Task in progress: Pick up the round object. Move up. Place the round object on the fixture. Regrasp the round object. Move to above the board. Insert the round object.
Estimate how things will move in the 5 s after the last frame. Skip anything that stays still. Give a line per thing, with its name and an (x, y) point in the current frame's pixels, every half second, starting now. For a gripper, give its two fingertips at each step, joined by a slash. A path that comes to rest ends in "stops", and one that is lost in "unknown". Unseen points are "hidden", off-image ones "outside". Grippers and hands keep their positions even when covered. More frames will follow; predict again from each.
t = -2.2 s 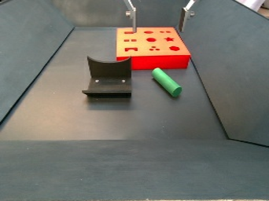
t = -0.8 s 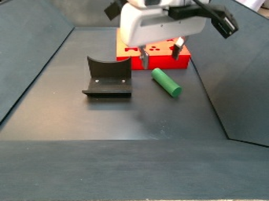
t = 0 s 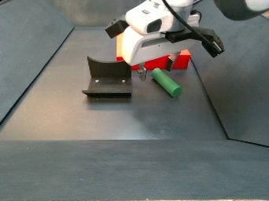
green cylinder: (166, 82) (166, 82) (167, 82) (167, 82) (168, 83) (169, 85) (171, 72) (173, 61) (170, 51) (168, 41) (159, 38)
gripper: (144, 79)/(166, 71) (148, 84)/(170, 75) (151, 86)/(173, 77) (158, 84)/(168, 80) (161, 85)/(170, 80) (161, 86)/(171, 82) (162, 75)/(172, 71) (163, 62)/(174, 58) (166, 43)/(178, 40) (167, 28)/(181, 26) (149, 38)/(164, 38)

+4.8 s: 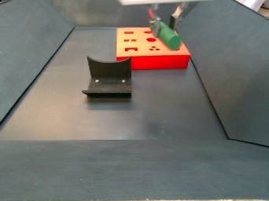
green cylinder: (166, 35) (149, 42) (136, 45) (116, 26) (106, 25) (108, 38) (109, 52) (109, 64) (108, 70) stops
gripper: (155, 36)/(170, 34) (140, 41)/(156, 41) (127, 45)/(142, 45) (107, 24)/(123, 25) (99, 19)/(115, 20) (99, 18)/(115, 19) (102, 44)/(116, 43) (102, 67)/(115, 66) (96, 67)/(120, 67) (89, 51)/(121, 51) (85, 29)/(120, 29)

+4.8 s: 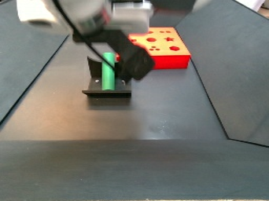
gripper: (86, 37)/(120, 38) (86, 13)/(121, 13) (88, 6)/(123, 4) (88, 8)/(123, 5) (88, 9)/(124, 6) (89, 8)/(126, 6) (88, 6)/(126, 4) (88, 6)/(126, 2) (92, 21)/(128, 17) (96, 47)/(129, 43) (97, 64)/(127, 61)

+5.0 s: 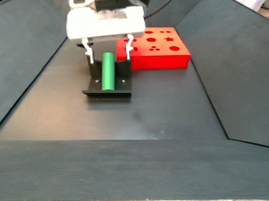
green cylinder: (108, 71) (108, 71) (111, 66) (113, 43) (116, 20) (119, 1) hidden hidden hidden hidden hidden
gripper: (97, 64)/(127, 61) (96, 69)/(126, 66) (104, 63)/(118, 61) (103, 41)/(118, 40) (102, 14)/(119, 13) outside outside outside outside outside outside

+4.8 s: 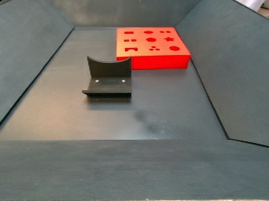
green cylinder: hidden hidden hidden (153, 9) (152, 17) (154, 23) (153, 25) (151, 27) (152, 32) (152, 36) (152, 39)
gripper: outside outside outside (146, 3)/(158, 4) (147, 13)/(158, 14) (149, 19)/(160, 19) (148, 20)/(159, 20) (145, 24)/(156, 24) (146, 28)/(157, 28) (146, 33)/(156, 33) (147, 35)/(157, 35)

